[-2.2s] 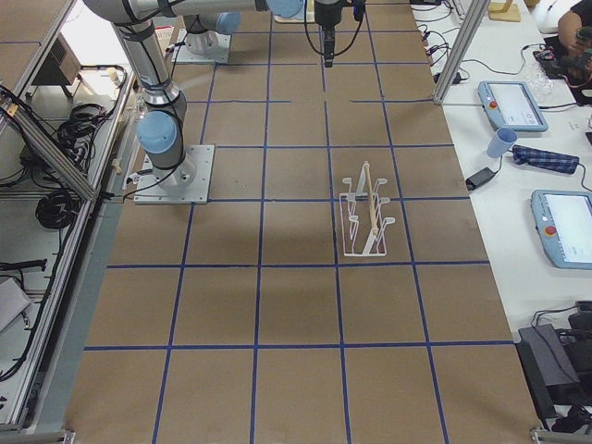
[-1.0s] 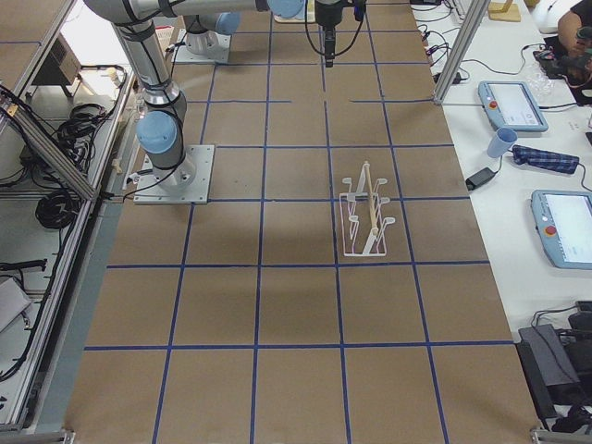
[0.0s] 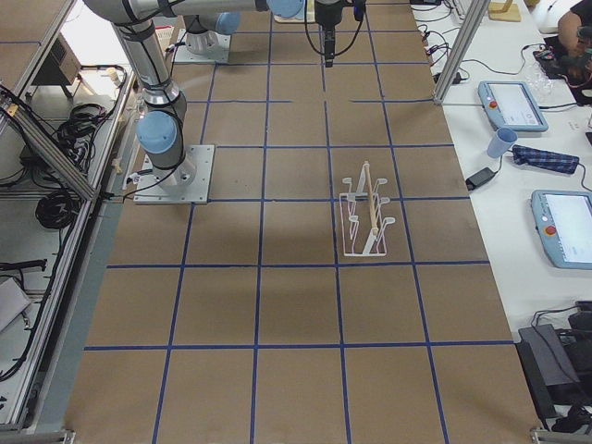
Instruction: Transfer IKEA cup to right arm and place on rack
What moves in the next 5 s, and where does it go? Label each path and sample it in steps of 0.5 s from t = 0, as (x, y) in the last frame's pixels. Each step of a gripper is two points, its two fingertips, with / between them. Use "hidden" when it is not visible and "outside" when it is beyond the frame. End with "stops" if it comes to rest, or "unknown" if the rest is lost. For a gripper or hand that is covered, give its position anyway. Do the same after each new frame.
robot's left gripper: outside outside outside outside outside outside outside outside outside outside (325, 0)/outside
robot's right gripper: (328, 48)/(329, 67) (328, 48)/(329, 67) (328, 48)/(329, 67) (328, 48)/(329, 67) (332, 49)/(332, 68) (337, 50)/(332, 74) (334, 47)/(324, 75) (331, 28)/(316, 58) (338, 10)/(319, 37) outside/(325, 19) outside/(323, 13)

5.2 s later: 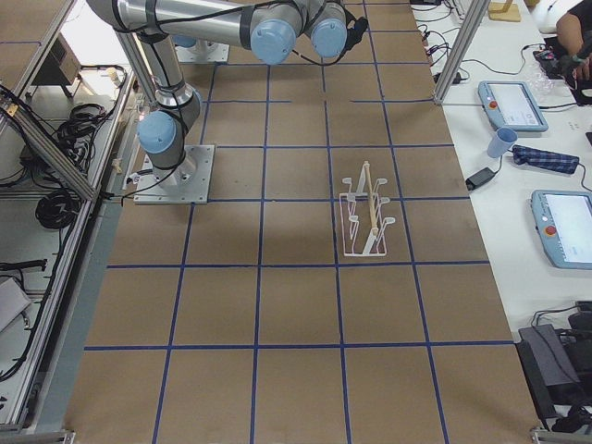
robot's left gripper: (324, 1)/outside (324, 2)/(324, 1) (324, 2)/(324, 2) (324, 3)/(324, 2) (325, 7)/outside (325, 7)/outside (325, 7)/outside (324, 6)/outside outside (327, 10)/outside (322, 29)/(320, 22)
robot's right gripper: outside/(322, 12) outside/(316, 4) outside/(313, 2) outside/(314, 4) outside/(316, 2) outside/(317, 0) outside outside outside/(330, 15) (337, 42)/(333, 61) (337, 82)/(334, 99)

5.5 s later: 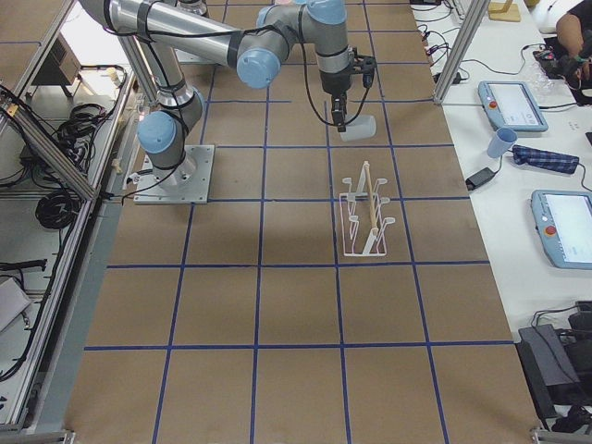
pale grey plastic cup: (358, 129) (358, 138) (358, 146) (356, 153) (353, 158) (350, 160) (349, 164) (348, 180) (348, 195) (348, 208) (348, 208)
robot's left gripper: (322, 31)/(320, 32) (322, 21)/(319, 29) (319, 6)/(315, 18) (317, 5)/(314, 18) (318, 4)/(314, 17) (318, 4)/(315, 17) (318, 4)/(315, 17) outside/(315, 6) outside stops
robot's right gripper: (343, 115)/(342, 129) (350, 131)/(348, 143) (350, 141)/(348, 152) (342, 145)/(340, 155) (341, 151)/(338, 161) (339, 153)/(335, 163) (338, 155)/(333, 165) (346, 166)/(342, 176) (347, 168)/(345, 175) (348, 168)/(348, 170) (350, 155)/(347, 165)

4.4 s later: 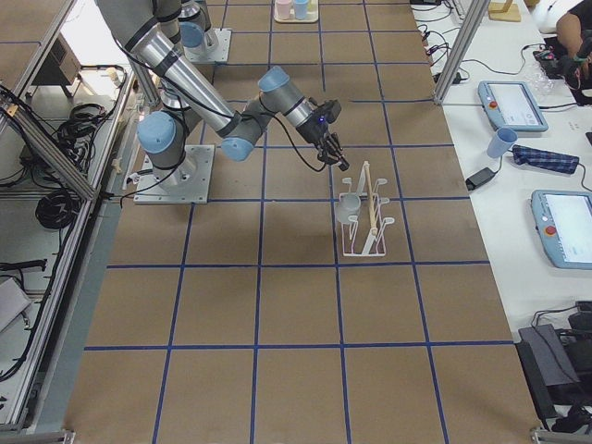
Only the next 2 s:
robot's right gripper: (347, 169)/(347, 170) (352, 158)/(349, 167) (345, 131)/(342, 150) (342, 98)/(343, 117) (337, 62)/(340, 81)

